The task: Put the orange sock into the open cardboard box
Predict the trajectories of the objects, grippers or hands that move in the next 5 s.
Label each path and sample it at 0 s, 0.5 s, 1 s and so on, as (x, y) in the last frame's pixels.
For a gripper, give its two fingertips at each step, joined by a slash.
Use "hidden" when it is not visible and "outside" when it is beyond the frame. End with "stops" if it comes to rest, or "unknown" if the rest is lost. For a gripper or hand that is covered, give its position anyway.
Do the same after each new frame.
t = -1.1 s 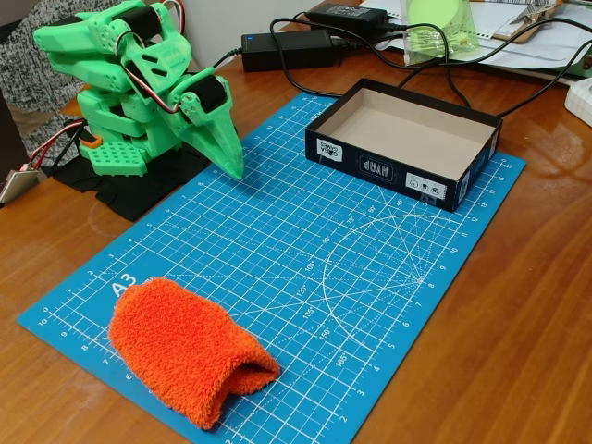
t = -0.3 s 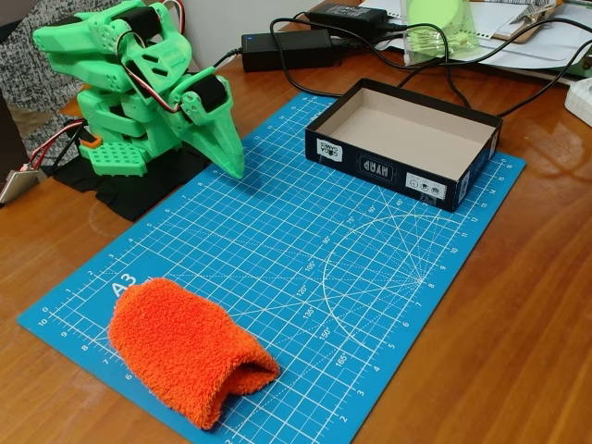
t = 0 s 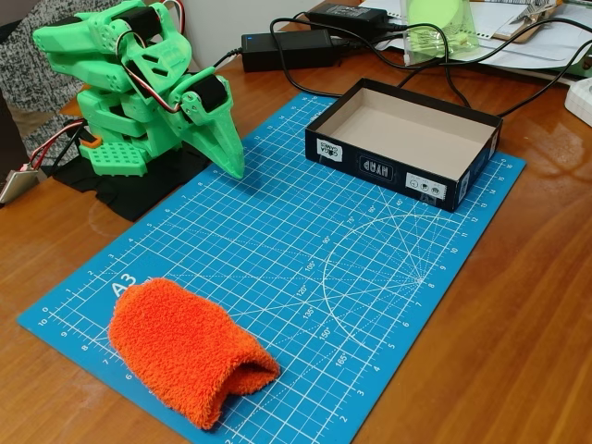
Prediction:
orange fuzzy sock: (189, 350) (189, 350) (189, 350) (189, 350) (189, 350) (185, 351) (185, 351) (179, 359) (162, 381) (261, 264) (368, 127)
gripper: (241, 176)/(241, 176) (252, 165)/(252, 165) (218, 131)/(220, 130) (149, 163)/(168, 159) (172, 291)/(202, 280) (63, 308)/(121, 296) (78, 325)/(149, 304) (73, 315)/(199, 282) (96, 375)/(103, 373) (250, 249)/(253, 248) (334, 120)/(335, 119)

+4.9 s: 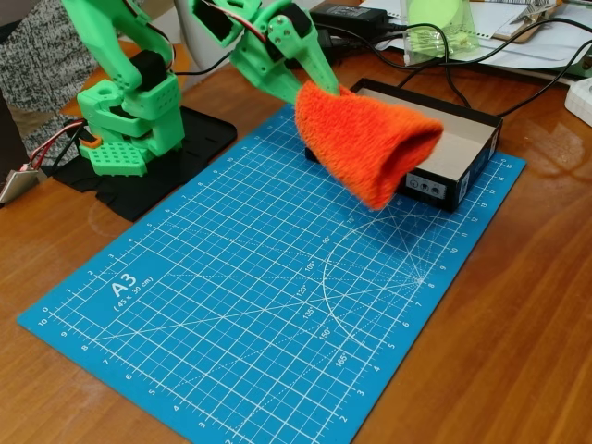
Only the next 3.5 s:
orange fuzzy sock: (364, 142) (386, 71) (406, 103) (405, 125) (399, 134) stops
gripper: (333, 121)/(335, 120) (356, 45)/(357, 43) (379, 84)/(380, 82) (381, 100)/(409, 75) (367, 89)/(381, 69) (246, 154)/(247, 152) (232, 182)/(232, 182) (227, 189)/(228, 188)

